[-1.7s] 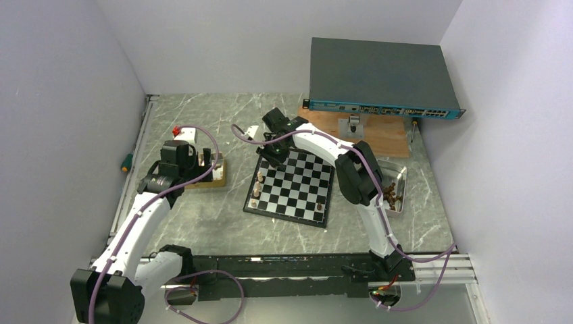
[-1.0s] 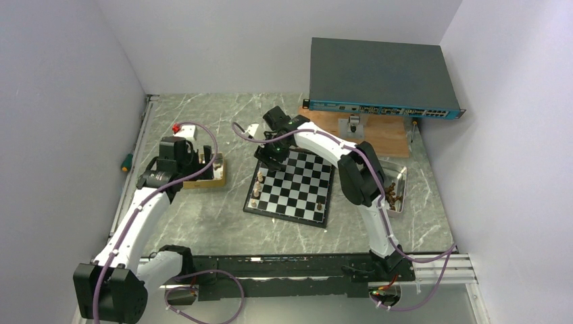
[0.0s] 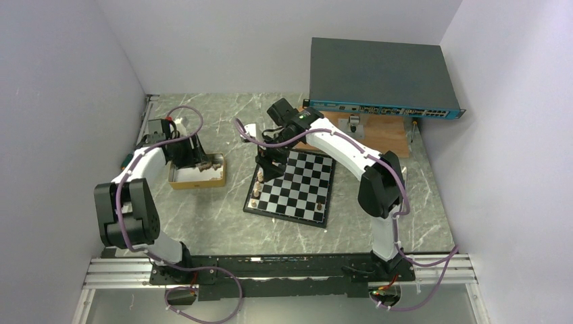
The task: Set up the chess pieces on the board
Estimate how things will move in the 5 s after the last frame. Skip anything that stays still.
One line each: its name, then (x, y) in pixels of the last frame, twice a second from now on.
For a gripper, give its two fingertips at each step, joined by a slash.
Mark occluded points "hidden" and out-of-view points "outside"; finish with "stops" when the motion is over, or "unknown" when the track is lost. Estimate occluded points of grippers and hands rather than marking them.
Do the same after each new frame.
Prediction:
robot's left gripper: (196, 164)/(209, 160) (203, 159)/(211, 157) (206, 159)/(211, 158) (207, 160)/(211, 158) (209, 159)/(211, 159) (209, 157)/(209, 157) (216, 157)/(216, 157) (248, 158)/(248, 158) (274, 161)/(274, 161) (273, 170)/(273, 170) (274, 169)/(274, 169)
robot's right gripper: (264, 181)/(264, 165) (265, 181)/(264, 166) (265, 182)/(265, 167) (265, 182)/(265, 167) (266, 183)/(265, 168) (267, 183)/(266, 167) (271, 185)/(268, 169) (292, 190)/(286, 173) (310, 189)/(306, 172) (313, 186)/(309, 169) (313, 185)/(310, 168)

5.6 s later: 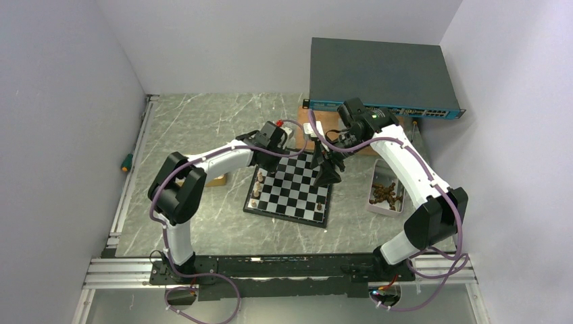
robot's left gripper: (274, 170)/(274, 170) (273, 171)/(273, 171) (274, 170)/(274, 170) (273, 171)/(273, 171) (272, 171)/(273, 172) (271, 170)/(275, 172) (264, 151)/(278, 157) (230, 145)/(254, 150) (196, 154)/(221, 151) (191, 163)/(214, 157) (193, 168)/(214, 161)

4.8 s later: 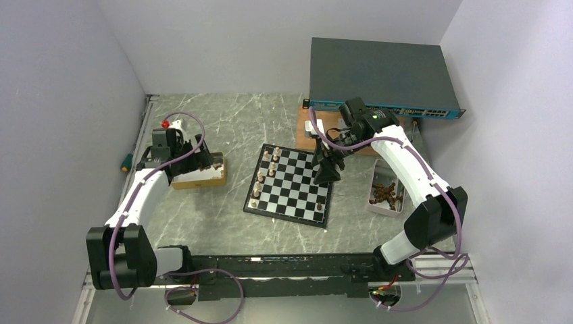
robot's left gripper: (192, 167)/(214, 160) (193, 170)/(213, 162) (195, 173)/(214, 167) (195, 171)/(212, 165) (194, 166)/(200, 164) (189, 162)/(195, 162) (189, 160)/(195, 160) (190, 159)/(195, 158) (190, 160)/(193, 160) (190, 162)/(192, 161) (190, 164)/(191, 164)

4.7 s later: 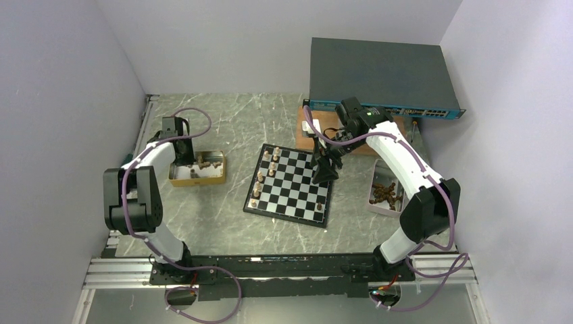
light wooden chess piece: (192, 165) (192, 166) (206, 157) (233, 142) (251, 144) (268, 146) stops
robot's left gripper: (190, 164)/(191, 164) (191, 165)/(193, 165) (209, 151)/(211, 151) (253, 135)/(255, 135) (266, 141)/(267, 141) (270, 144)/(271, 144) stops

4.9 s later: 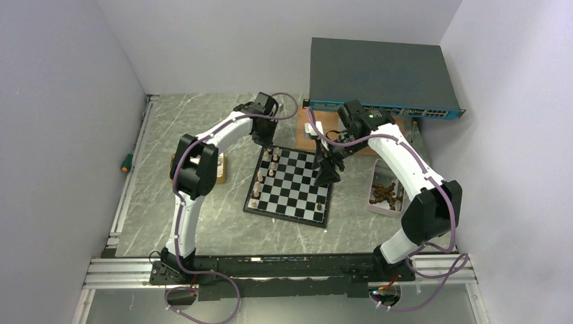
robot's left gripper: (270, 148)/(271, 148) (269, 149)/(272, 149) (267, 148)/(274, 149) (254, 132)/(275, 137) (225, 127)/(251, 133) (216, 131)/(243, 137) (210, 140)/(237, 145) (204, 152)/(231, 157) (212, 163)/(237, 168) (210, 164)/(236, 169) (208, 157)/(234, 162)
robot's right gripper: (315, 184)/(312, 169) (315, 184)/(312, 169) (315, 184)/(312, 169) (320, 185)/(319, 167) (350, 184)/(362, 163) (372, 164)/(397, 154) (375, 159)/(400, 153) (379, 155)/(407, 154) (383, 161)/(412, 162) stops

